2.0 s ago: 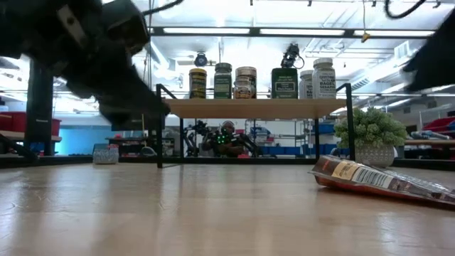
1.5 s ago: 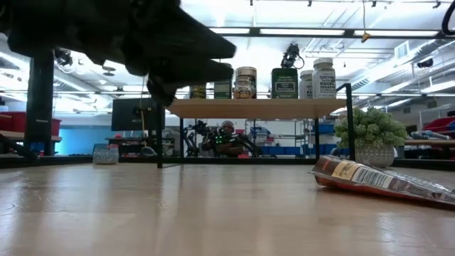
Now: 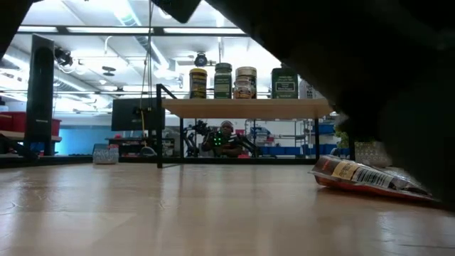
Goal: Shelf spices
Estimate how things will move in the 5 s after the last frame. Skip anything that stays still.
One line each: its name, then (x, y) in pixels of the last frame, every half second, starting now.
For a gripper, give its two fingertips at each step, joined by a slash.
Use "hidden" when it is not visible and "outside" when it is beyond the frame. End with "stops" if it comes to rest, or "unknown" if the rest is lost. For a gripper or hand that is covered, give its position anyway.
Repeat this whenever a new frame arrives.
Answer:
taco seasoning packet: (384, 183) (383, 182) (382, 180) (381, 180) (381, 180) (381, 180) (381, 180) (381, 180) (374, 178) (369, 175) (371, 171)
robot's left gripper: outside outside outside (424, 148)/(424, 148) (402, 86)/(403, 86) (421, 66)/(445, 60) (442, 108)/outside (425, 171)/outside (416, 172)/outside (426, 177)/(453, 185) (435, 183)/(437, 183)

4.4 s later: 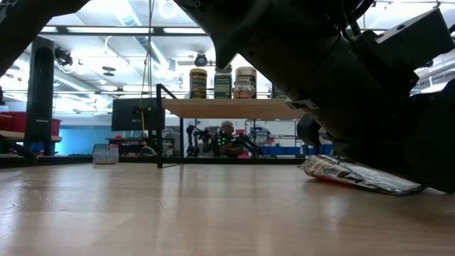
taco seasoning packet: (369, 176) (371, 172) (373, 168) (374, 166) (375, 166) (375, 171) (375, 177) stops
robot's left gripper: (424, 176)/(454, 186) (435, 182)/(438, 183) (433, 168)/(434, 168) (441, 146)/(443, 146) (442, 145)/(444, 146) (431, 154)/(433, 154) (424, 100)/(425, 100) (417, 105)/(418, 105) (290, 50)/(290, 49) (166, 78)/(166, 77) (157, 95)/(157, 95)

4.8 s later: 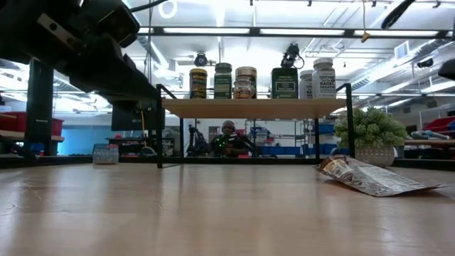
taco seasoning packet: (375, 177) (375, 177) (375, 177) (359, 175) (334, 171) (311, 145) (291, 125) (280, 117) (279, 111) (266, 108) (267, 112)
robot's left gripper: (157, 95)/(157, 94) (157, 95)/(157, 95) (157, 95)/(157, 95) (157, 96)/(157, 95) (157, 95)/(157, 95) (160, 89)/(160, 89) (170, 70)/(170, 70) (181, 71)/(178, 62) (183, 78)/(180, 60) (204, 91)/(202, 76) (240, 91)/(243, 78)
robot's right gripper: outside outside outside/(441, 171) (428, 190)/(399, 174) (385, 174)/(384, 173) (348, 117)/(348, 117) (316, 67)/(316, 67) (302, 64)/(302, 64) (291, 62)/(291, 62) (284, 60)/(284, 60) (284, 62)/(284, 62)

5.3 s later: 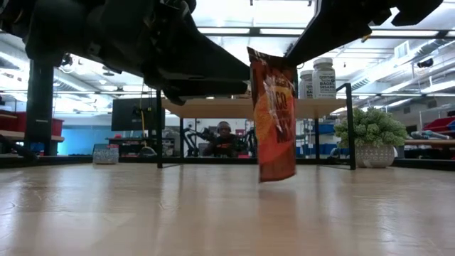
taco seasoning packet: (274, 116) (273, 119) (273, 122) (273, 124) (271, 124) (270, 124) (269, 124) (268, 124) (268, 124) (262, 127) (243, 105)
robot's left gripper: (247, 88)/(252, 74) (242, 100)/(246, 91) (238, 109)/(240, 105) (237, 111)/(239, 108) (248, 87)/(243, 70) (257, 72)/(262, 53) (253, 88)/(257, 70) (255, 80)/(255, 79) (255, 80)/(255, 80) (250, 95)/(250, 95) (242, 77)/(242, 77)
robot's right gripper: (287, 64)/(287, 64) (289, 67)/(289, 67) (294, 71)/(294, 71) (296, 72)/(296, 72) (296, 72)/(296, 72) (294, 70)/(294, 70) (294, 70)/(294, 70) (294, 70)/(294, 70) (296, 71)/(295, 71) (352, 81)/(348, 82) (364, 122)/(365, 127)

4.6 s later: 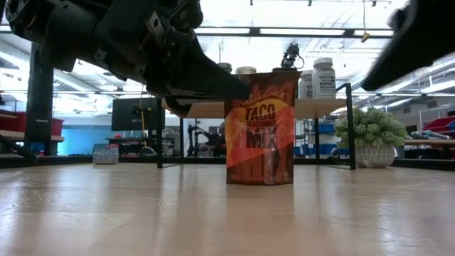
taco seasoning packet: (260, 128) (239, 100) (218, 71) (200, 51) (194, 66) (188, 81) (185, 75) (183, 68) (183, 67) (184, 69) (184, 70)
robot's left gripper: (250, 94)/(250, 94) (237, 62)/(237, 62) (203, 26)/(203, 26) (193, 33)/(193, 33) (187, 55)/(187, 55) (185, 65)/(185, 65) (187, 59)/(187, 59) (183, 57)/(183, 57) (177, 45)/(177, 45) (177, 43)/(177, 43) (174, 54)/(174, 54)
robot's right gripper: (367, 88)/(364, 89) (359, 133)/(361, 139) (369, 160)/(370, 164) stops

